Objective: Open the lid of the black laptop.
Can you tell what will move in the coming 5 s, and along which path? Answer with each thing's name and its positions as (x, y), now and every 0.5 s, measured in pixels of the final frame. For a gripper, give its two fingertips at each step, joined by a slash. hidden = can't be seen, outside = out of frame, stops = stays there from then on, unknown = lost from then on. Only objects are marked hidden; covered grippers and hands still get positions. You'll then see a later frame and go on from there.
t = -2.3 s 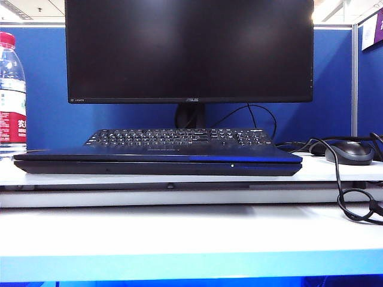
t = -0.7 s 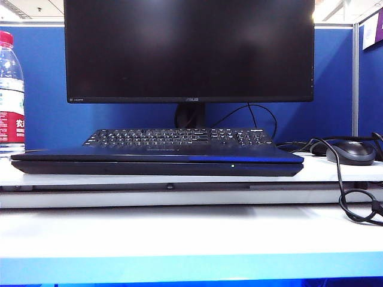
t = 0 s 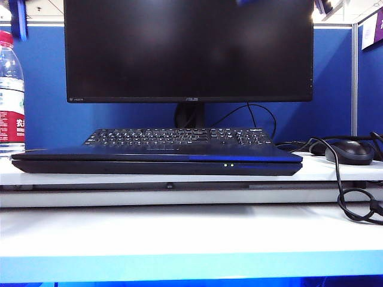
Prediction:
robot's left gripper: outside (85, 76)/(86, 73) (52, 121)/(54, 120) (42, 127)/(44, 126) (43, 126)/(45, 125) (42, 127)/(44, 126) (40, 127)/(43, 126) (51, 147)/(53, 146) (68, 157)/(70, 156) (66, 165)/(68, 164) (72, 163)/(74, 162)
robot's right gripper: outside (253, 54)/(253, 54) (262, 122)/(262, 122) (243, 155)/(243, 155) (241, 154)/(241, 154) (245, 160)/(245, 160) (246, 162)/(246, 162) (243, 160)/(243, 160) stops

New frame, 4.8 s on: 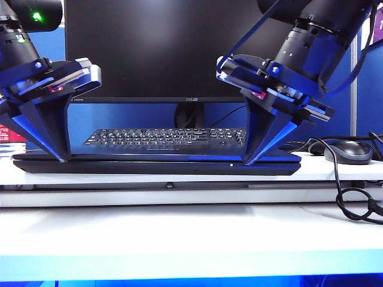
robot's left gripper: (72, 162)/(74, 161) (71, 167)/(73, 166) (70, 173)/(73, 173) (69, 153)/(71, 152) (71, 153)/(73, 152) (69, 155)/(71, 154) (68, 161)/(70, 161) (68, 165)/(70, 165) stops

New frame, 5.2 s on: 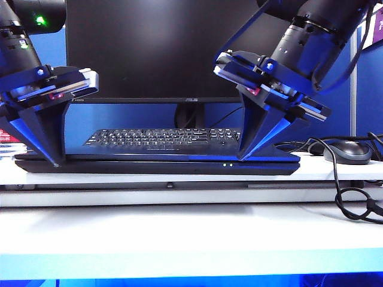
robot's left gripper: (66, 165)/(69, 165) (69, 164)/(71, 164) (100, 103)/(102, 103) outside (24, 62)/(26, 60) (38, 141)/(40, 140) (69, 164)/(71, 163) (75, 181)/(77, 180) (79, 183)/(81, 182) (82, 178)/(84, 177) (91, 172)/(93, 171)
robot's right gripper: (237, 155)/(237, 155) (237, 155)/(237, 155) (231, 113)/(231, 113) (272, 0)/(272, 0) (279, 83)/(279, 83) (282, 114)/(282, 114) (276, 132)/(276, 132) (276, 149)/(276, 149) (279, 144)/(279, 144) (274, 153)/(274, 153) (275, 164)/(275, 164)

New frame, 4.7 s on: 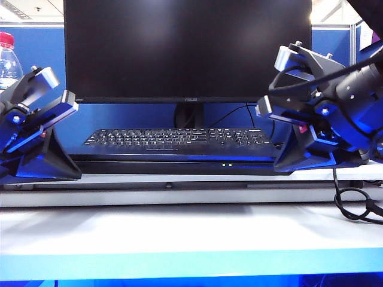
black laptop: (158, 160) (158, 160) (158, 160) (158, 160) (158, 160) (158, 160) (158, 160) (158, 160) (158, 159) (158, 155) (159, 146)
robot's left gripper: (85, 178)/(87, 177) (94, 169)/(96, 168) (102, 164)/(103, 163) (97, 164)/(99, 163) (96, 164)/(98, 163) (96, 163)/(97, 162) (96, 163)/(97, 163) (96, 163)/(97, 163) (96, 163)/(98, 162) (97, 155)/(99, 154) (101, 139)/(103, 138)
robot's right gripper: (275, 165)/(275, 165) (278, 164)/(278, 164) (276, 160)/(276, 160) (276, 160)/(276, 160) (278, 167)/(278, 167) (266, 161)/(266, 161) (261, 157)/(261, 157) (265, 160)/(265, 160) (265, 158)/(265, 158) (261, 148)/(261, 148) (251, 130)/(251, 130)

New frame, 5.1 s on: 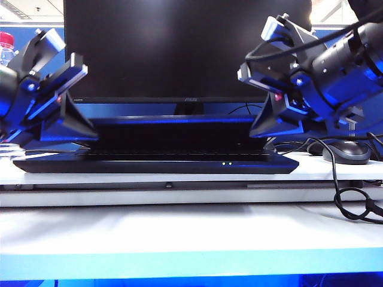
black laptop: (159, 145) (160, 135) (162, 120) (163, 115) (164, 108) (165, 104) (166, 102) (166, 102) stops
robot's left gripper: (102, 137)/(104, 136) (111, 119)/(113, 118) (118, 92)/(119, 91) (100, 85)/(101, 84) (104, 66)/(105, 65) (104, 48)/(106, 47) (102, 36)/(103, 35) (102, 33)/(103, 33) (112, 29)/(113, 28) (113, 32)/(115, 31) (115, 32)/(116, 31)
robot's right gripper: (250, 128)/(250, 128) (249, 112)/(249, 112) (254, 87)/(254, 87) (258, 76)/(258, 76) (254, 55)/(254, 55) (253, 39)/(253, 39) (244, 28)/(244, 28) (243, 23)/(243, 23) (242, 11)/(242, 11) outside (217, 21)/(217, 21)

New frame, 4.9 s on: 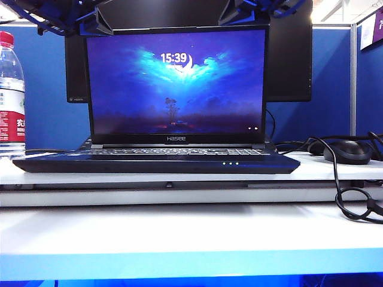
robot's left gripper: (115, 32)/(116, 31) (119, 34)/(120, 34) (121, 36)/(122, 36) (109, 37)/(110, 37) (119, 43)/(119, 43) (117, 5)/(118, 4) outside outside outside outside outside
robot's right gripper: (216, 18)/(216, 18) (222, 36)/(222, 36) (235, 38)/(235, 38) (227, 40)/(227, 40) (226, 43)/(226, 43) outside outside outside (371, 1)/(371, 1) (378, 41)/(378, 41) (377, 40)/(377, 40)

